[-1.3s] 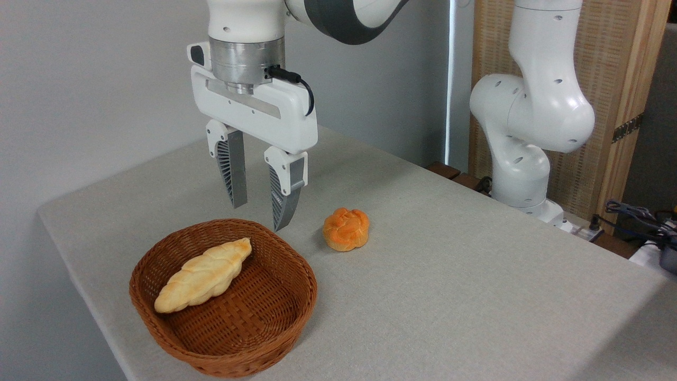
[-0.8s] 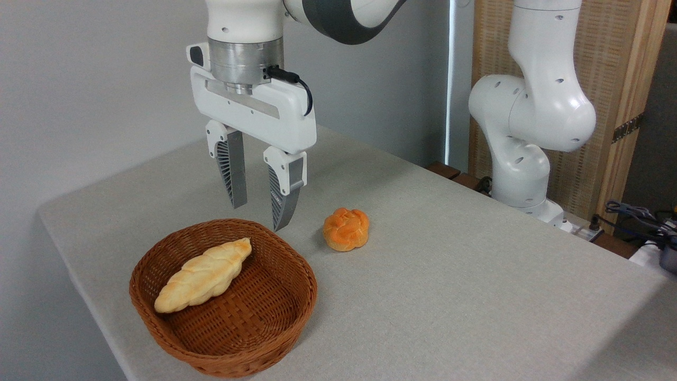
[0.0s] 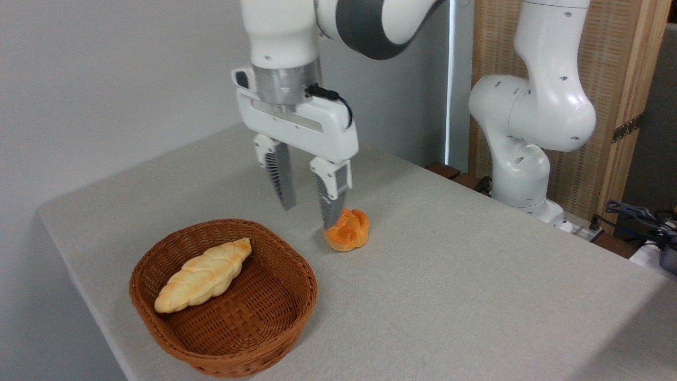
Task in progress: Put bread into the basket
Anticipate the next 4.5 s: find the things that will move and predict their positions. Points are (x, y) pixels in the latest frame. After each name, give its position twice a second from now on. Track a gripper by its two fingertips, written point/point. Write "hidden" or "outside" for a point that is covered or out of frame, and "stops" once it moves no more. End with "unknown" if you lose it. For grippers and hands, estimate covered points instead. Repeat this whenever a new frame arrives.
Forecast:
round orange bread roll: (346, 230) (346, 230) (346, 230) (346, 230) (324, 228) (287, 225) (252, 252) (232, 285) (231, 292) (231, 292)
robot gripper: (289, 210)/(329, 229) (321, 212)/(355, 232) (328, 224)/(357, 242) (332, 231)/(354, 246) (311, 228)/(329, 243) (274, 224)/(290, 239) (239, 248)/(255, 267) (212, 271)/(235, 297) (206, 250)/(239, 279) (209, 223)/(244, 250)

